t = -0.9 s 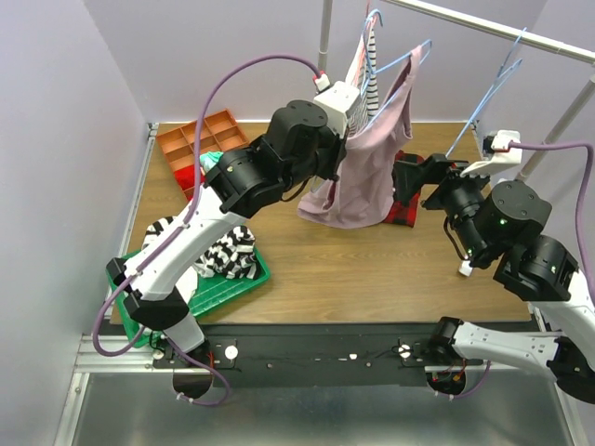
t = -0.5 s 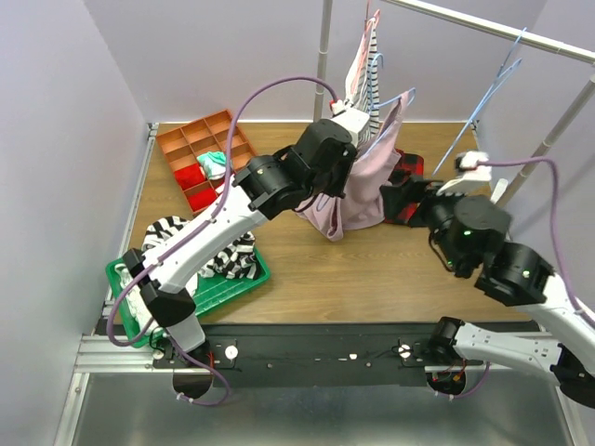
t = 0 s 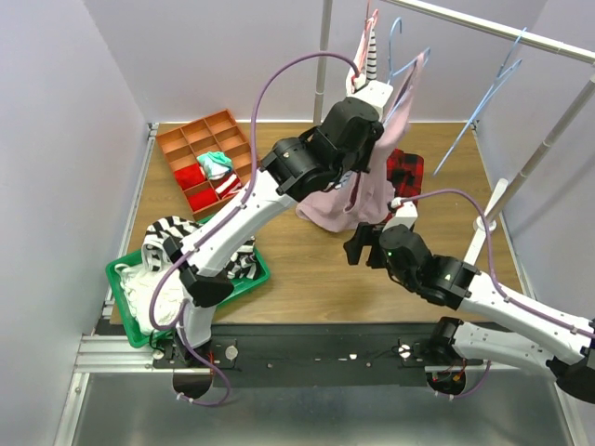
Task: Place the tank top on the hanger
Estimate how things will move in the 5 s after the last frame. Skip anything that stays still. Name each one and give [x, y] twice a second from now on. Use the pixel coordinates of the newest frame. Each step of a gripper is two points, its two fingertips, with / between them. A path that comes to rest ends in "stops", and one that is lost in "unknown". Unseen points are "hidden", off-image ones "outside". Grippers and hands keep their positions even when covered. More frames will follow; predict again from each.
pink tank top: [363, 165] [369, 153] [377, 145] [382, 136] [384, 130] [384, 129] [384, 131] [384, 132] [382, 133] [375, 138] [374, 141]
light blue wire hanger: [390, 100] [400, 76] [408, 63] [410, 58] [409, 54] [409, 55] [410, 58] [411, 59] [409, 59] [402, 62] [394, 66]
robot's left gripper: [365, 148]/[365, 148] [371, 123]/[371, 123] [373, 109]/[373, 109] [383, 104]/[383, 104] [386, 100]/[386, 100] [388, 102]/[388, 102] [389, 103]/[389, 103] [389, 103]/[389, 103] [388, 102]/[388, 102] [387, 97]/[391, 99] [369, 75]/[399, 86]
robot's right gripper: [346, 244]/[376, 244] [340, 259]/[368, 259] [339, 254]/[367, 255] [341, 247]/[369, 248] stops

